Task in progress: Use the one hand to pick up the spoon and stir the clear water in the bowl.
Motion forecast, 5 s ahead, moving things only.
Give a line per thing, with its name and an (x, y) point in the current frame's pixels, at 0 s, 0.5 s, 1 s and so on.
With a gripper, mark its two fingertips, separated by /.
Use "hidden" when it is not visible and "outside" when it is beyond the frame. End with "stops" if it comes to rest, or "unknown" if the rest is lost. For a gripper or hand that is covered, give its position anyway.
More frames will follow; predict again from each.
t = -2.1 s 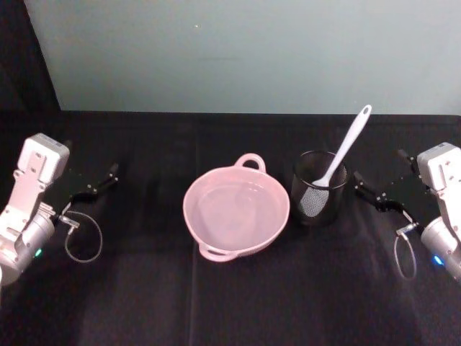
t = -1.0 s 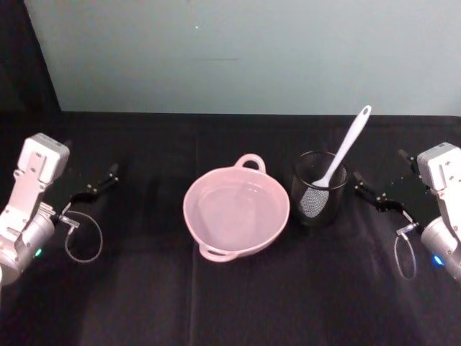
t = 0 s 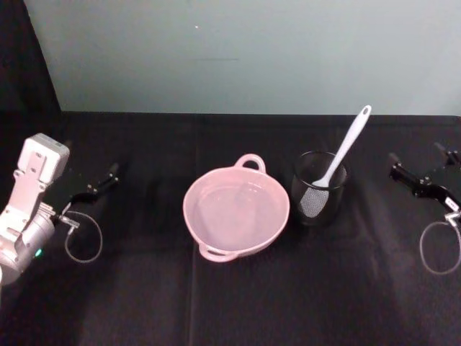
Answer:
white silicone spoon: (336, 163) (336, 163) (336, 163) (336, 163) (336, 163) (336, 163) (336, 163) (346, 136) (357, 109) (318, 134) (279, 158)
robot's right gripper: (389, 160)/(432, 149) (369, 146)/(396, 152) (353, 134)/(377, 145) (343, 122)/(369, 130) (343, 121)/(369, 128) (347, 121)/(364, 127) (354, 124)/(360, 126) (362, 112)/(366, 112) (373, 66)/(378, 64) (325, 34)/(330, 32) (259, 102)/(263, 98)

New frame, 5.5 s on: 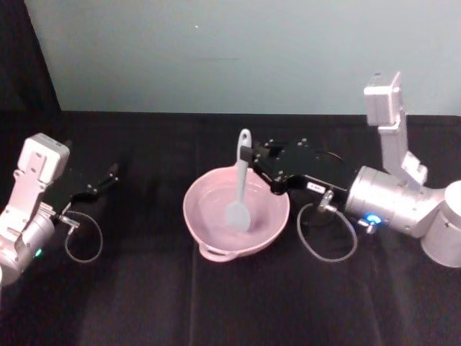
white silicone spoon: (241, 183) (223, 170) (242, 154) (254, 165) (235, 177) (231, 167) (251, 155) (237, 162) (223, 169) (247, 159) (251, 173)
robot's right gripper: (243, 152)/(247, 148) (219, 148)/(223, 144) (242, 122)/(247, 119) (261, 133)/(266, 129) (233, 155)/(237, 152) (229, 132)/(234, 129) (261, 127)/(267, 123) (243, 157)/(248, 153) (220, 147)/(225, 143) (247, 127)/(252, 124) (259, 142)/(264, 138)

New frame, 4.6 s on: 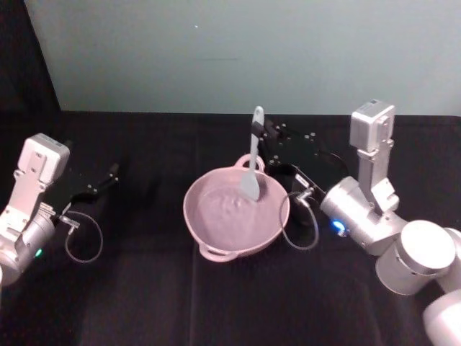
white silicone spoon: (254, 156) (250, 177) (227, 177) (245, 164) (255, 165) (243, 181) (229, 173) (247, 159) (250, 170) (242, 170) (235, 156)
robot's right gripper: (253, 127)/(258, 124) (254, 146)/(259, 143) (230, 148)/(234, 144) (240, 127)/(246, 124) (265, 132)/(270, 129) (238, 161)/(243, 157) (227, 145)/(232, 142) (249, 128)/(254, 125) (257, 142)/(262, 139) (231, 151)/(236, 147) (238, 125)/(243, 122)

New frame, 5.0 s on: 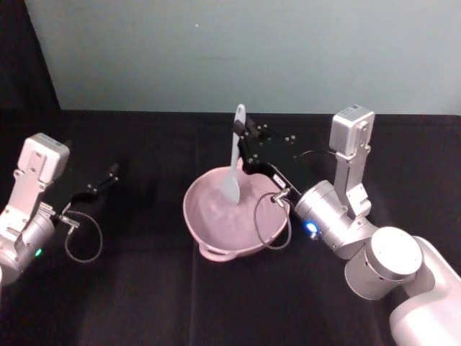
white silicone spoon: (235, 156) (252, 159) (249, 180) (247, 165) (245, 151) (259, 146) (274, 141) (295, 130) (337, 106) (350, 119) (339, 141)
robot's right gripper: (238, 125)/(243, 122) (266, 121)/(271, 119) (249, 150)/(254, 146) (221, 145)/(226, 142) (247, 120)/(253, 117) (272, 125)/(277, 123) (275, 124)/(280, 121) (315, 85)/(320, 84) (370, 58)/(374, 59) (379, 77)/(383, 78) (360, 101)/(364, 102)

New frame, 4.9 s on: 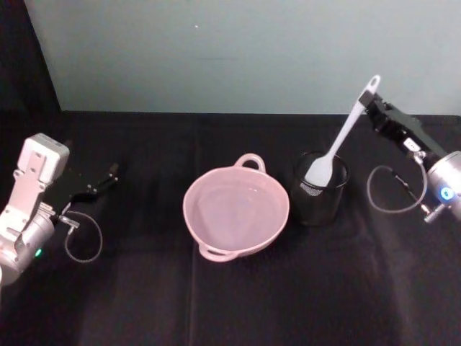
white silicone spoon: (341, 138) (332, 151) (329, 157) (328, 160) (328, 161) (330, 162) stops
robot's right gripper: (363, 98)/(367, 99) (353, 112)/(357, 112) (348, 118)/(352, 119) (345, 123)/(349, 123) (344, 123)/(349, 123) (336, 121)/(354, 123) (330, 122)/(360, 124) (331, 134)/(368, 124) (358, 141)/(401, 125) (407, 148)/(457, 139) (412, 158)/(460, 154)

